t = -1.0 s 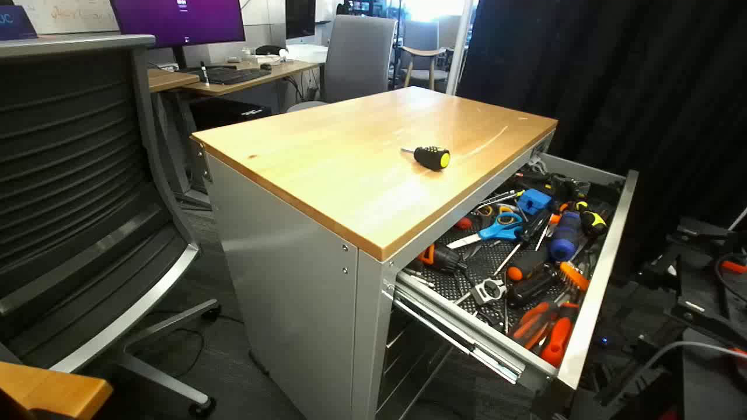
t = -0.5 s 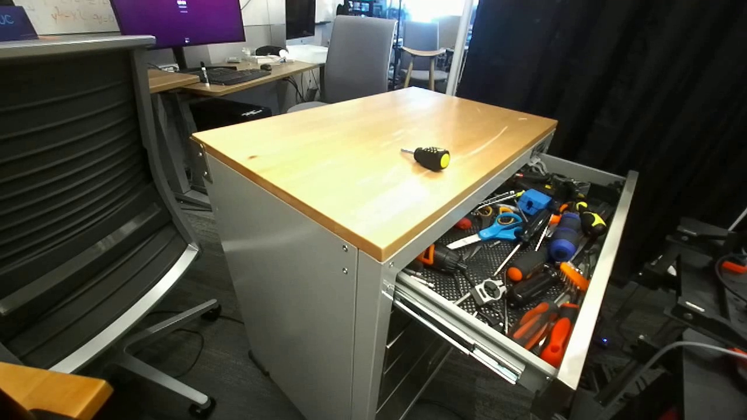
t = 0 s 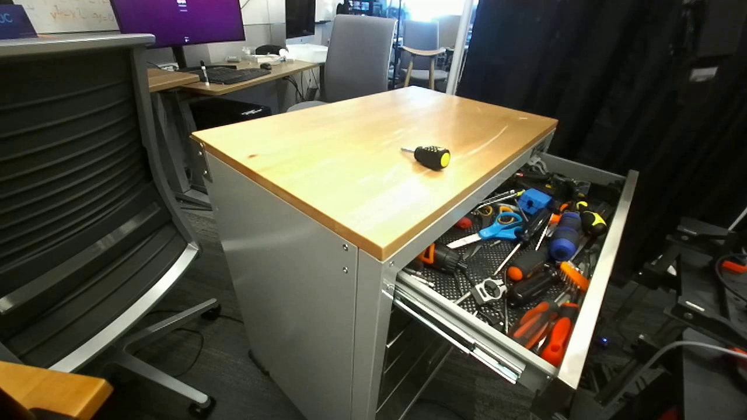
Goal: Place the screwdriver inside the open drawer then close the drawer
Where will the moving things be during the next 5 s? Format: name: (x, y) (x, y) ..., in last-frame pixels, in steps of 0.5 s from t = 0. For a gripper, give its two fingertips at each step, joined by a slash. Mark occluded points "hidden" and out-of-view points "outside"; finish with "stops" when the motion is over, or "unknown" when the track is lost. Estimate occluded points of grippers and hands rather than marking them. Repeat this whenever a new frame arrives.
stubby black and yellow screwdriver: (428, 157) (428, 157) (428, 157) (429, 157) (433, 157) (445, 153) (491, 153) (554, 202) (514, 223) (506, 237) (503, 241)
gripper: (676, 88)/(689, 102) (558, 128)/(561, 148) (432, 161)/(413, 179) (410, 149)/(385, 172) (421, 136)/(394, 156) (434, 156)/(418, 170) (493, 152)/(483, 164) (558, 198)/(551, 212) (517, 208)/(510, 224) (540, 195)/(539, 230) (638, 216)/(644, 244)

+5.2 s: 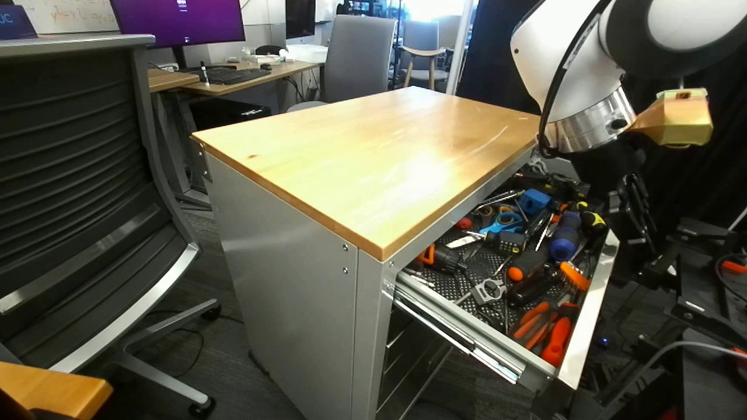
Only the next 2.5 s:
stubby black and yellow screwdriver: (503, 241) (489, 236) hidden hidden hidden hidden
metal tool drawer: (523, 264) (507, 258) (479, 246) (464, 236) stops
gripper: (646, 232)/(645, 252) (612, 249)/(611, 251) (556, 227)/(555, 229) (506, 207)/(505, 210) (498, 194)/(492, 205) (542, 158)/(533, 187)

